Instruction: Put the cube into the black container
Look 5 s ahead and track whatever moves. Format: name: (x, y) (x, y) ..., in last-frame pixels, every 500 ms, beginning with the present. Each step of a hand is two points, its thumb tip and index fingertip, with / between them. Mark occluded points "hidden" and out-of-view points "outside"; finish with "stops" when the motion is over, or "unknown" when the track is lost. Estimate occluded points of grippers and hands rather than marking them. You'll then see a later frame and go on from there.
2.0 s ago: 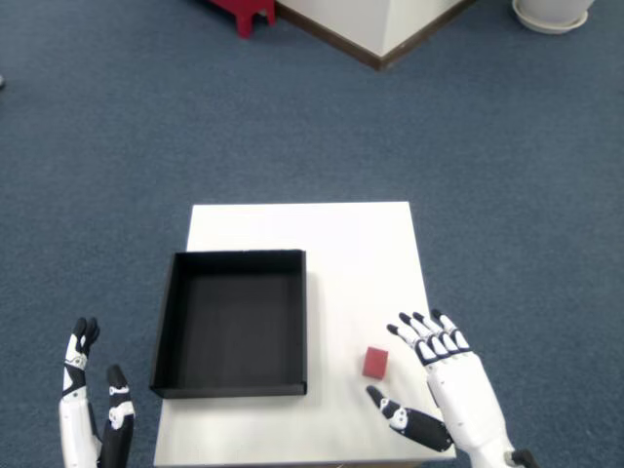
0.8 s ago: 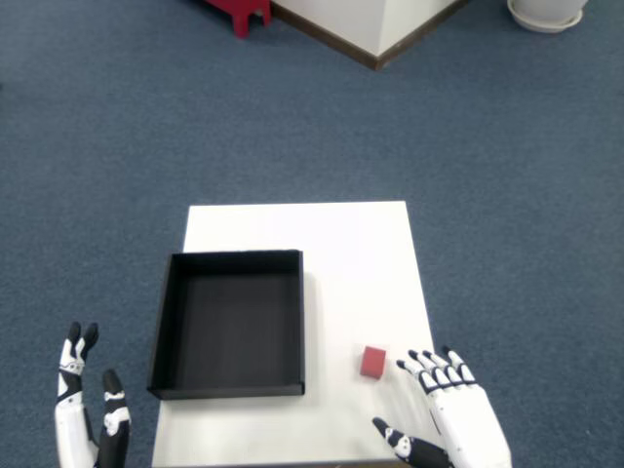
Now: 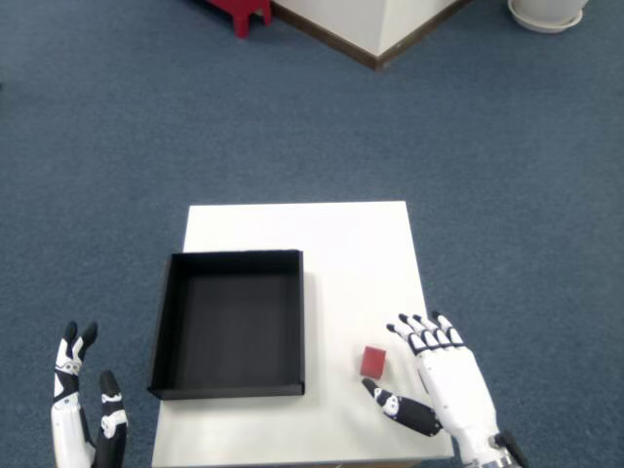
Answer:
hand on the right: (365, 381)/(388, 327) (352, 373)/(374, 318) (346, 372)/(368, 318) (355, 380)/(375, 327) (365, 382)/(384, 331) (367, 385)/(388, 336) (368, 389)/(389, 341) (368, 390)/(389, 344) (371, 390)/(391, 347) (369, 388)/(389, 348) (360, 387)/(379, 348)

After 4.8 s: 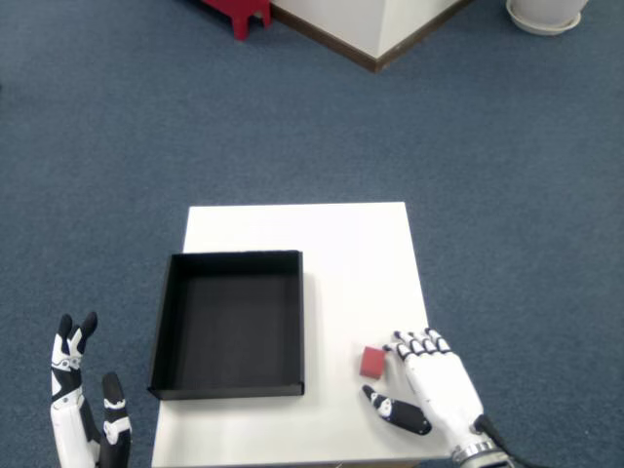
red cube: (373, 363) (371, 364) (373, 373) (375, 379) (376, 380) (375, 376) (373, 364) (361, 354) (334, 341) (312, 320) (278, 309)
hand on the left: (110, 375)/(94, 314) (108, 373)/(92, 311) (108, 376)/(90, 313) (106, 378)/(88, 316) (105, 378)/(87, 317) (103, 375)/(85, 314) (101, 372)/(83, 311) (96, 369)/(76, 309) (97, 372)/(78, 314) (108, 379)/(90, 322) (116, 383)/(98, 324)
hand on the right: (365, 387)/(384, 348) (352, 388)/(371, 347) (356, 389)/(373, 355) (359, 389)/(375, 361) (359, 388)/(376, 362) (357, 384)/(374, 357) (356, 373)/(372, 346) (344, 365)/(357, 333) (316, 355)/(329, 317) (294, 333)/(306, 298) (259, 323)/(274, 287)

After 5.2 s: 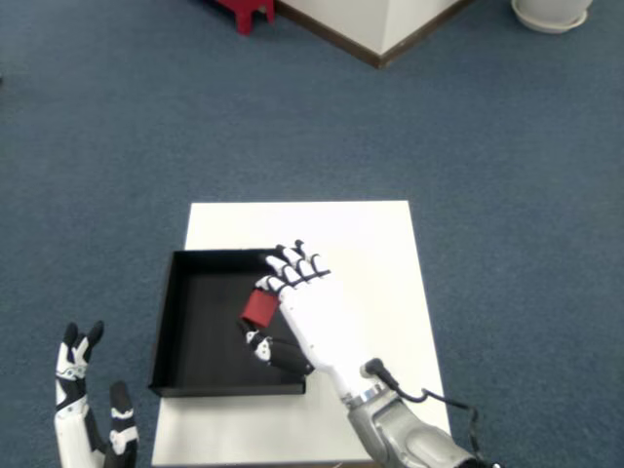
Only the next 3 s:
red cube: (260, 308) (241, 324) (255, 314) (269, 289) (274, 279) stops
hand on the left: (118, 384)/(100, 323) (125, 401)/(106, 342) (123, 403)/(104, 345) (125, 402)/(106, 346) (97, 398)/(75, 340) (90, 397)/(67, 339) (97, 395)/(74, 339)
hand on the right: (242, 323)/(257, 286) (225, 340)/(236, 301) (237, 338)/(244, 300) (240, 333)/(241, 292) (244, 308)/(252, 262) (350, 295)/(349, 260) (453, 323)/(441, 293)

